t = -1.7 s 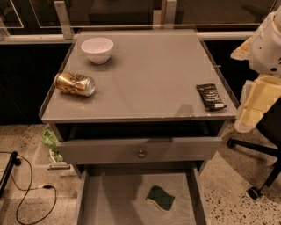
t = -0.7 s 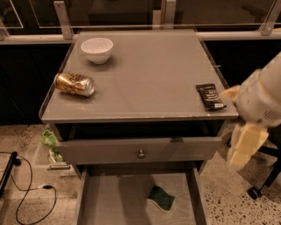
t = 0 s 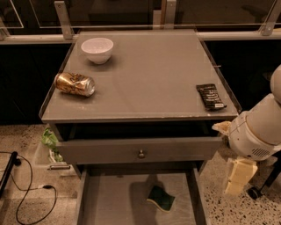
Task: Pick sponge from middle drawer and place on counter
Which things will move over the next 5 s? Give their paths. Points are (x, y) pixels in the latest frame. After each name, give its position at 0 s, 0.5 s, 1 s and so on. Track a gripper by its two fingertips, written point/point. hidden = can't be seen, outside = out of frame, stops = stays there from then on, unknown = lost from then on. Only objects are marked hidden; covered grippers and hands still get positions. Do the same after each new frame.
robot gripper: (212, 127)/(231, 194) (205, 152)/(219, 214) (200, 165)/(207, 223) (198, 171)/(199, 223) (193, 172)/(194, 223) (185, 176)/(185, 223) (180, 180)/(176, 223) (175, 182)/(169, 223) (173, 181)/(164, 223) (170, 182)/(160, 221) (166, 190)/(158, 211)

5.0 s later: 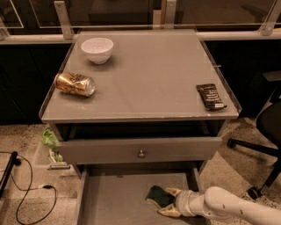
green and yellow sponge: (160, 199) (160, 199) (161, 199) (165, 193) (172, 184) (180, 172) (183, 168) (184, 167) (184, 156) (180, 134) (169, 102)
robot gripper: (166, 190)/(158, 211) (165, 191)/(158, 211) (166, 190)/(160, 210) (169, 184)/(166, 205) (175, 175)/(174, 197) (183, 163)/(184, 186) (187, 157)/(187, 181) (187, 156)/(188, 181) (187, 143)/(188, 172) (182, 120)/(185, 152) (169, 86)/(174, 120)

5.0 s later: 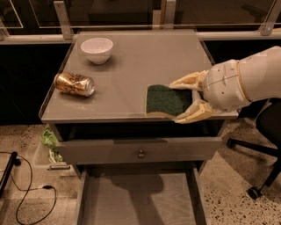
green and yellow sponge: (169, 102) (161, 90) (154, 78) (146, 68) (147, 65) (152, 70) (153, 74) (153, 76) (153, 76) (152, 79) (152, 81)
robot gripper: (169, 86)/(174, 120) (163, 75)/(167, 108) (156, 64)/(160, 95) (148, 55)/(153, 83) (150, 53)/(151, 79) (158, 59)/(155, 83) (160, 64)/(156, 86) (159, 67)/(156, 88) (159, 67)/(156, 88) (163, 61)/(157, 94) (166, 54)/(158, 100)

